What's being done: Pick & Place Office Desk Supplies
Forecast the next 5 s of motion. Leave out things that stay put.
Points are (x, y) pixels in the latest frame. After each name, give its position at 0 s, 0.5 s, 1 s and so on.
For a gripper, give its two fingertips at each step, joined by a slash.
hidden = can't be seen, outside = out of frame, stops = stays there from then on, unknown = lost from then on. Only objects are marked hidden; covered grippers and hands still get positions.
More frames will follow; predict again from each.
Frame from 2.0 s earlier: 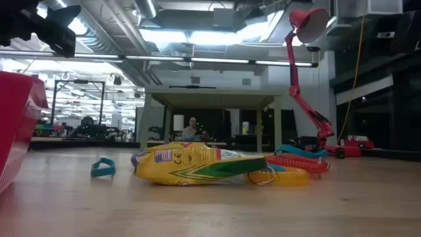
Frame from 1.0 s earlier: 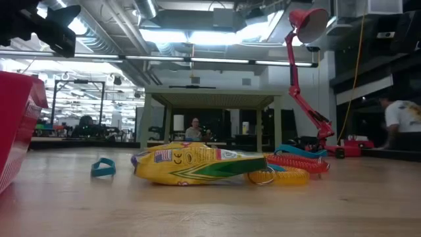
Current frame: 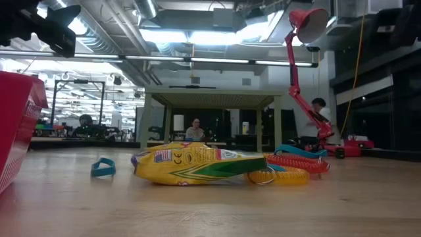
small yellow crayon box: hidden hidden hidden hidden hidden hidden hidden hidden hidden (164, 112) (78, 46)
left gripper: (49, 8)/(80, 7) (61, 6)/(85, 15) (72, 5)/(90, 23) (85, 21)/(99, 38) (114, 53)/(124, 64) (148, 88)/(155, 88) (154, 114)/(168, 112) (160, 141)/(181, 136) (165, 143)/(182, 138) (152, 118)/(162, 111) (65, 48)/(88, 37)
right gripper: (405, 0)/(381, 9) (396, 0)/(371, 5) (388, 0)/(361, 2) (364, 3)/(340, 16) (347, 8)/(334, 27) (346, 7)/(333, 27) (345, 10)/(333, 29) stops

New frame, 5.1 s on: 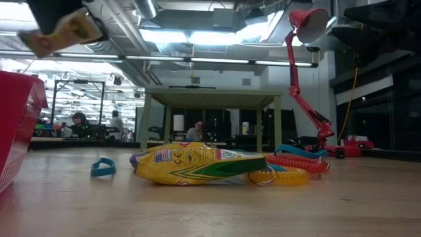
yellow and green crayon box: (184, 153) (184, 153) (184, 153) (184, 153) (184, 153) (184, 153) (183, 153) (179, 145) (147, 117) (76, 72) (18, 55)
left gripper: (47, 34)/(74, 22) outside outside outside (123, 56)/(127, 53) (154, 119)/(170, 117) (156, 152)/(173, 144) (149, 153)/(165, 145) (117, 122)/(129, 115) (44, 72)/(53, 64) outside

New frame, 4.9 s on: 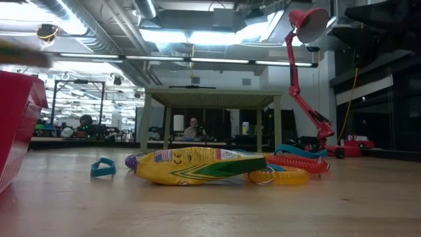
yellow and green crayon box: (198, 166) (198, 166) (198, 166) (198, 166) (195, 166) (182, 167) (169, 168) (162, 165) hidden hidden hidden
left gripper: outside outside outside (54, 63)/(60, 59) (189, 74)/(196, 70) (189, 118)/(199, 110) (189, 162)/(203, 151) (182, 182)/(193, 158) outside outside outside
right gripper: (346, 11)/(332, 31) (344, 12)/(330, 32) (344, 12)/(330, 32) (344, 12)/(330, 32) (343, 14)/(329, 33) (342, 17)/(329, 36) (341, 20)/(328, 39) stops

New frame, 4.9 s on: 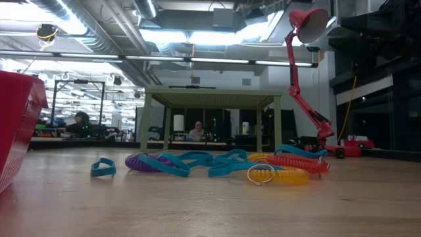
red coil keychain: (303, 163) (303, 163) (303, 163) (303, 163) (303, 163) (303, 163) (304, 163) (306, 163) (327, 139) (361, 99) (388, 67)
left gripper: outside outside (46, 19)/(51, 15) (101, 26)/(105, 25) (143, 31)/(146, 48) (137, 46)/(142, 60) (133, 47)/(141, 60) (133, 46)/(140, 60) (131, 46)/(140, 60) stops
right gripper: (341, 22)/(328, 41) (341, 22)/(328, 41) (339, 20)/(328, 40) (330, 23)/(322, 41) (304, 56)/(301, 66) (299, 109)/(295, 104) (324, 152)/(315, 149) (323, 160)/(313, 157) (339, 139)/(330, 136) (366, 99)/(358, 96) (388, 67)/(381, 65)

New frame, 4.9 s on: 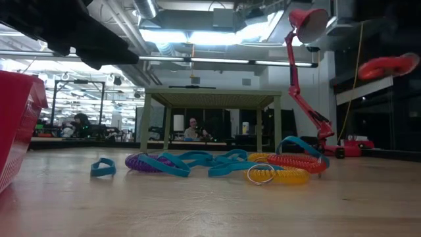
purple coil keychain: (150, 163) (150, 163) (150, 163) (150, 163) (150, 163) (150, 163) (150, 163) (148, 163) (151, 163) (161, 138) (171, 114)
teal rubber band: (166, 165) (166, 165) (166, 165) (166, 165) (166, 165) (166, 165) (164, 165) (169, 161) (170, 161) (174, 146) (177, 132)
left gripper: (129, 45)/(139, 60) (128, 45)/(138, 60) (128, 44)/(138, 59) (152, 79)/(158, 80) (157, 118)/(163, 114) (150, 161)/(157, 156) (153, 159)/(160, 153) (143, 161)/(156, 158) (147, 162)/(157, 157) (157, 133)/(165, 129) (167, 104)/(173, 101)

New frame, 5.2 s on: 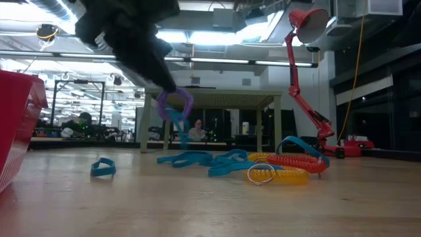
purple coil keychain: (175, 104) (176, 101) (176, 98) (219, 51) (273, 5) (299, 6) (326, 8) (367, 80) (411, 170) hidden hidden
teal rubber band: (178, 126) (192, 140) (205, 154) (210, 160) stops
left gripper: (170, 93)/(176, 90) (170, 91)/(176, 87) (170, 88)/(176, 85) (209, 44)/(214, 42) (258, 0)/(264, 0) (286, 0)/(292, 0) (314, 0)/(321, 0) (313, 0)/(321, 1) (305, 0)/(314, 1) (291, 21)/(296, 26) (278, 42)/(280, 51)

